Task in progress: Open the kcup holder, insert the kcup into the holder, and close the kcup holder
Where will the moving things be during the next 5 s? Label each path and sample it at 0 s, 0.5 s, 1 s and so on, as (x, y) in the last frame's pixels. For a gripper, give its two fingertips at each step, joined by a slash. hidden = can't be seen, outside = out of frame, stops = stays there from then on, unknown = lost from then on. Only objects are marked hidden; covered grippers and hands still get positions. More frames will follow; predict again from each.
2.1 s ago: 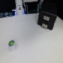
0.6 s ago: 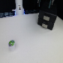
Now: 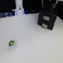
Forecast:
black k-cup holder drawer with silver handle: (47, 17) (47, 17) (47, 17) (47, 17) (47, 17) (47, 17) (47, 17) (47, 17) (47, 17) (47, 18) (47, 20)
robot gripper with teal finger pads: (43, 8)/(51, 11) (44, 11)/(52, 15) (44, 13)/(51, 17) (44, 13)/(51, 17) (44, 13)/(51, 17) (43, 14)/(51, 18) (42, 17)/(50, 20) (42, 19)/(50, 22) (42, 20)/(50, 23) (42, 22)/(49, 24) (41, 24)/(49, 27)

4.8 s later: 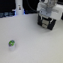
black k-cup holder drawer with silver handle: (47, 19) (46, 21) (46, 23) (46, 23) stops
robot gripper with teal finger pads: (42, 23)/(49, 25) (41, 26)/(49, 30) (39, 29)/(48, 33) (38, 30)/(47, 35) (37, 30)/(47, 37) (34, 31)/(44, 39) (30, 31)/(37, 43) (26, 32)/(29, 45) (22, 33)/(23, 47) (18, 35)/(18, 49) (14, 36)/(12, 51)

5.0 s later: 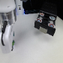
white k-cup with green lid: (12, 46) (12, 46) (12, 46) (12, 45) (13, 42) (17, 33) (25, 20) (33, 14) (40, 12) (45, 11) (47, 12)
robot gripper with teal finger pads: (14, 36)/(12, 51) (14, 37)/(12, 52) (13, 39)/(11, 52) (13, 40)/(11, 51) (14, 38)/(12, 46) (17, 29)/(16, 36) (23, 16)/(26, 22) (31, 11)/(35, 15) (38, 10)/(43, 12) (42, 9)/(48, 11) (45, 10)/(50, 12)

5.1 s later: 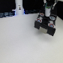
white k-cup with green lid: (48, 12) (48, 14) (47, 18) (46, 19) (46, 21) (46, 21) (46, 21) (46, 21) (46, 21) hidden hidden
robot gripper with teal finger pads: (45, 10)/(51, 12) (45, 13)/(50, 15) (44, 16)/(50, 18) (44, 18)/(49, 20) (43, 18)/(51, 21) (44, 15)/(54, 18) (42, 15)/(54, 17) (41, 18)/(54, 22) (40, 25)/(52, 32) (40, 30)/(51, 35) (41, 30)/(51, 33)

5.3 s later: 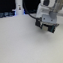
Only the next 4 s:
black k-cup holder drawer with silver handle: (46, 22) (46, 20) (47, 18) (47, 17) stops
robot gripper with teal finger pads: (42, 29)/(51, 32) (45, 26)/(54, 28) (47, 23)/(56, 24) (48, 21)/(56, 22) (49, 20)/(57, 21) (51, 20)/(59, 20) (52, 21)/(60, 21) (53, 21)/(60, 20) (53, 21)/(60, 20)

